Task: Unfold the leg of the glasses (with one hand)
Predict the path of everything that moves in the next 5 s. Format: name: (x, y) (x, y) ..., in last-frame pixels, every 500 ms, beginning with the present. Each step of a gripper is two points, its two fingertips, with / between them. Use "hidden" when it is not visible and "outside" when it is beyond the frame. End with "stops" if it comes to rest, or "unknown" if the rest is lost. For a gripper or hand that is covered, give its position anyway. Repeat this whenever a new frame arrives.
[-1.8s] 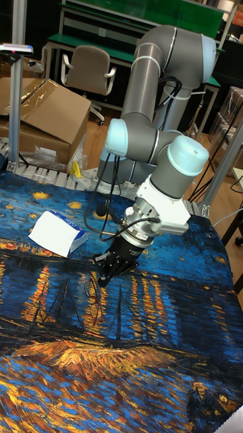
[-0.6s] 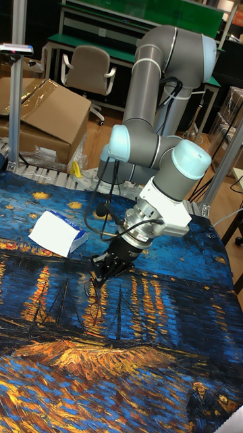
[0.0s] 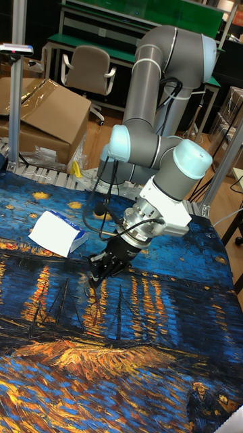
black two-finger gripper: (93, 287)/(96, 287) (97, 287)/(100, 288) (98, 284)/(101, 285) (97, 277)/(100, 277) (97, 270)/(100, 270) (96, 269)/(99, 269) (95, 268)/(98, 268) (94, 268)/(97, 268) (93, 268)/(96, 268) stops

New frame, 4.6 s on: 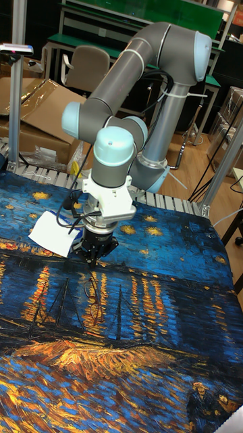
black two-finger gripper: (91, 268)/(94, 268) (91, 269)/(94, 269) (91, 270)/(94, 270) (90, 269)/(93, 269) (89, 268)/(92, 267) (90, 265)/(93, 265) (90, 264)/(93, 263) (88, 263)/(91, 262) (88, 263)/(91, 262) (88, 263)/(91, 262) (89, 265)/(92, 265)

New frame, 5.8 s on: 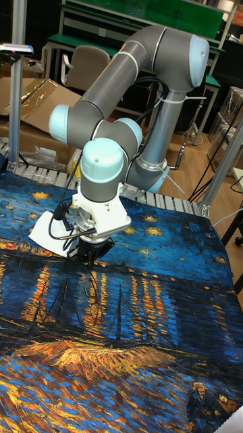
black two-finger gripper: (88, 268)/(92, 268) (88, 270)/(91, 269) (88, 270)/(91, 269) (88, 267)/(91, 266) (89, 264)/(92, 263) (91, 260)/(94, 259) (92, 259)/(95, 258) (91, 259)/(94, 258) (90, 260)/(93, 259) (90, 261)/(93, 260) (90, 263)/(93, 262)

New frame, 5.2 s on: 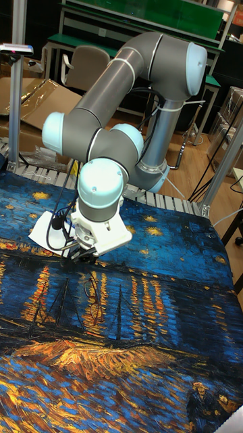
black two-finger gripper: (90, 263)/(93, 262) (90, 265)/(93, 264) (90, 267)/(93, 266) (90, 269)/(93, 268) (91, 270)/(94, 269) (91, 271)/(94, 270) (90, 271)/(93, 271) (90, 271)/(93, 271) (89, 272)/(92, 272) (90, 275)/(93, 275) (90, 276)/(93, 276)

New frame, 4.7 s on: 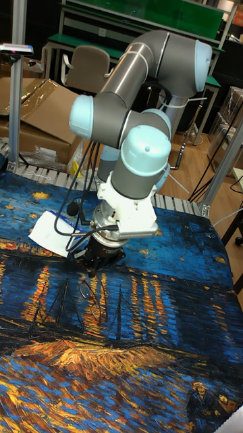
black two-finger gripper: (90, 277)/(93, 277) (89, 275)/(92, 275) (89, 274)/(92, 274) (85, 272)/(88, 272) (76, 271)/(79, 271) (67, 270)/(70, 270) (65, 274)/(68, 274) (65, 280)/(68, 280) (65, 285)/(68, 285) (66, 288)/(69, 289) (67, 292)/(70, 292)

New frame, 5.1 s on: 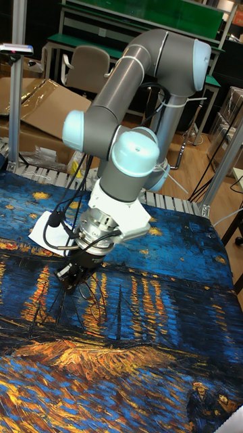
red-framed glasses: (94, 299) (94, 299) (95, 299) (95, 300) (96, 300) (96, 300) (95, 300) (95, 300) (95, 300) (93, 301) (87, 305)
black two-finger gripper: (68, 293)/(71, 293) (71, 291)/(74, 292) (75, 290)/(78, 291) (78, 291)/(81, 291) (81, 292)/(84, 292) (83, 293)/(86, 293) (83, 287)/(86, 287) (87, 286)/(91, 286) (93, 285)/(96, 285) (98, 286)/(102, 286) (102, 291)/(106, 291)

